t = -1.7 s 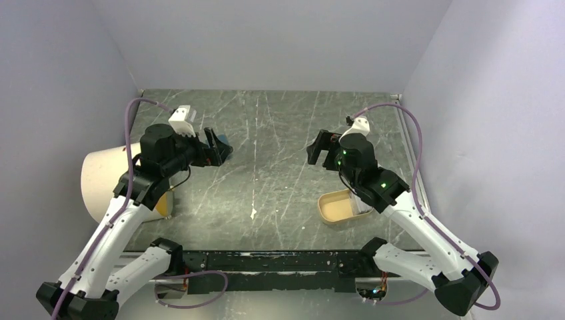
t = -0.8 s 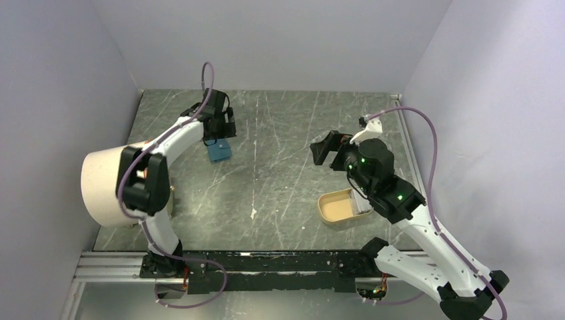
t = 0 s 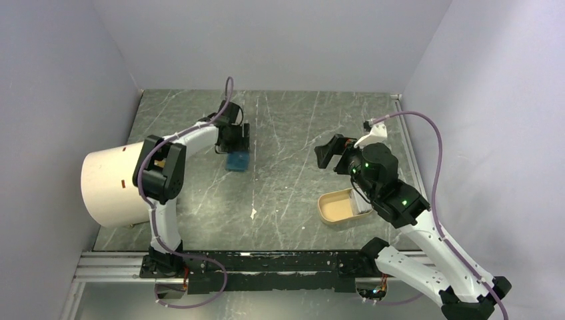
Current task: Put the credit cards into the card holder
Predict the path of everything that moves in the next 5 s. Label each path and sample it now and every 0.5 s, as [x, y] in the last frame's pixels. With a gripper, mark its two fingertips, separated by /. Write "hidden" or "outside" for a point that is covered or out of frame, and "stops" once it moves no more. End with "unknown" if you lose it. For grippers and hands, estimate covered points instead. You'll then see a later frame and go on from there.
blue card holder: [237, 159] [252, 174] [255, 174] [258, 174] [258, 175] [258, 176] [256, 175] [256, 177] [256, 185] [258, 197] [270, 192]
robot's left gripper: [235, 153]/[250, 152] [244, 162]/[254, 161] [240, 178]/[247, 175] [249, 177]/[256, 174] [209, 158]/[230, 153] [196, 166]/[218, 159] [195, 167]/[216, 160] [206, 175]/[224, 168] [226, 184]/[240, 179] [236, 188]/[249, 182] [237, 192]/[249, 186]
robot's right gripper: [317, 147]/[343, 150] [313, 153]/[337, 156] [304, 161]/[324, 163] [288, 165]/[300, 165] [264, 169]/[272, 167] [254, 172]/[261, 169] [261, 168]/[261, 168] [265, 172]/[265, 172] [265, 184]/[265, 183] [259, 180]/[259, 180] [298, 180]/[298, 180]

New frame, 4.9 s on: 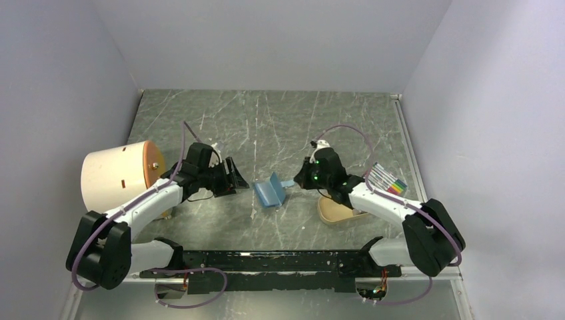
blue card holder: [270, 192] [272, 193] [274, 195] [276, 198] [277, 200] [278, 199] [283, 195] [286, 199] [293, 204] stops
robot's left gripper: [237, 191]/[248, 186] [252, 194]/[264, 187] [258, 194]/[269, 188] [260, 195]/[271, 190] [262, 195]/[267, 193] [266, 189]/[272, 187] [278, 183]/[284, 181] [286, 183]/[290, 181] [295, 189]/[300, 186] [300, 189]/[303, 186] [272, 173]/[279, 169]
robot's right gripper: [295, 179]/[295, 179] [295, 184]/[295, 184] [283, 182]/[283, 182] [283, 184]/[283, 184] [293, 185]/[293, 185] [296, 186]/[297, 186] [296, 172]/[305, 172] [286, 190]/[302, 188] [281, 196]/[304, 193] [294, 200]/[302, 199] [284, 200]/[304, 199]

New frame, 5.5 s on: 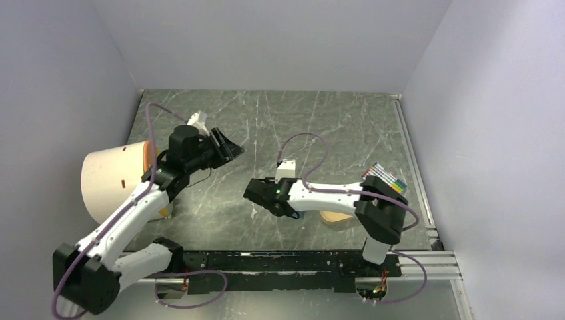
blue card holder: [296, 205] [298, 205] [298, 205] [290, 203] [282, 201] [278, 200] [279, 199] [281, 199] [278, 199] [270, 200] [264, 204]
robot's left gripper: [234, 154]/[243, 149] [221, 158]/[232, 153] [229, 165]/[238, 161] [241, 187]/[249, 182] [256, 200]/[267, 195] [266, 199]/[271, 196] [265, 198]/[273, 195] [261, 200]/[270, 197] [269, 197]/[269, 197] [260, 196]/[261, 196] [257, 201]/[258, 200]
robot's right gripper: [277, 199]/[296, 200] [289, 201]/[302, 201] [302, 198]/[302, 198] [286, 194]/[286, 194] [291, 197]/[291, 197] [292, 197]/[292, 197] [293, 197]/[293, 197] [295, 198]/[295, 198] [294, 199]/[299, 200] [260, 200]/[270, 199] [264, 209]/[275, 207]

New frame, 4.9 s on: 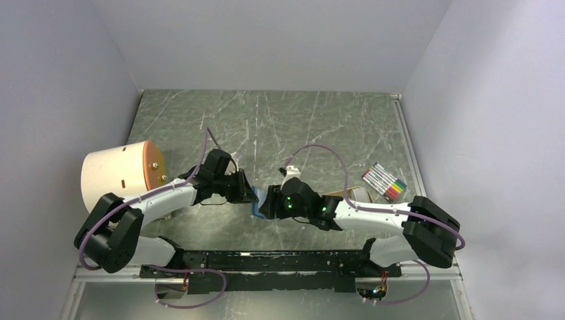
robot's right gripper: [260, 209]/[272, 207] [266, 209]/[272, 208] [270, 209]/[276, 209] [262, 206]/[275, 205] [266, 206]/[278, 205] [277, 205]/[288, 204] [278, 210]/[286, 209] [268, 205]/[279, 204] [264, 206]/[277, 204] [261, 204]/[272, 203] [259, 204]/[267, 203]

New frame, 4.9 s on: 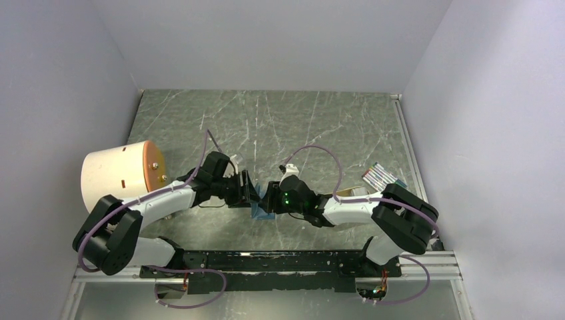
blue card holder: [263, 203] [258, 208] [249, 207] [247, 205] [246, 202] [249, 197] [261, 189] [267, 184] [271, 175] [272, 168] [271, 166]
robot's left gripper: [252, 205]/[262, 201] [248, 196]/[257, 193] [245, 196]/[255, 193] [240, 195]/[251, 193] [239, 191]/[246, 193] [239, 193]/[248, 199] [253, 187]/[253, 187] [257, 185]/[257, 185] [258, 180]/[258, 180] [257, 173]/[257, 173] [258, 172]/[258, 172]
robot's right gripper: [259, 204]/[268, 203] [255, 204]/[261, 203] [250, 201]/[255, 201] [251, 201]/[258, 200] [251, 197]/[257, 197] [251, 193]/[258, 193] [261, 183]/[274, 185] [282, 188]/[298, 190] [280, 175]/[288, 178] [285, 172]/[292, 178] [286, 171]/[287, 174]

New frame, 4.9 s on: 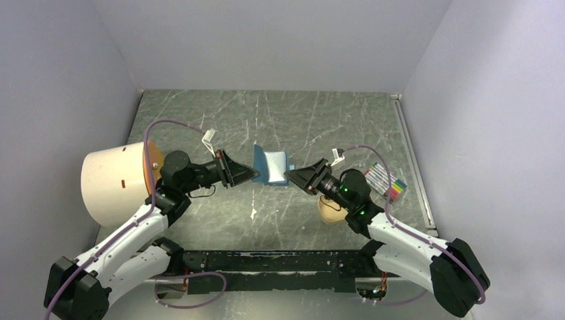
blue card holder: [271, 166] [272, 167] [274, 169] [275, 172] [275, 188] [275, 201] stops
robot's left gripper: [258, 172]/[258, 172] [259, 173]/[259, 173] [259, 175]/[259, 175] [259, 176]/[259, 176] [260, 179]/[261, 179] [261, 198]/[264, 196] [264, 196]/[264, 196] [264, 197]/[268, 196] [263, 195]/[268, 194] [265, 198]/[269, 197] [266, 202]/[269, 200]
robot's right gripper: [286, 172]/[288, 174] [285, 171]/[286, 173] [290, 167]/[292, 170] [291, 166]/[293, 169] [288, 170]/[288, 170] [284, 192]/[285, 192] [282, 191]/[286, 192] [284, 191]/[284, 191] stops

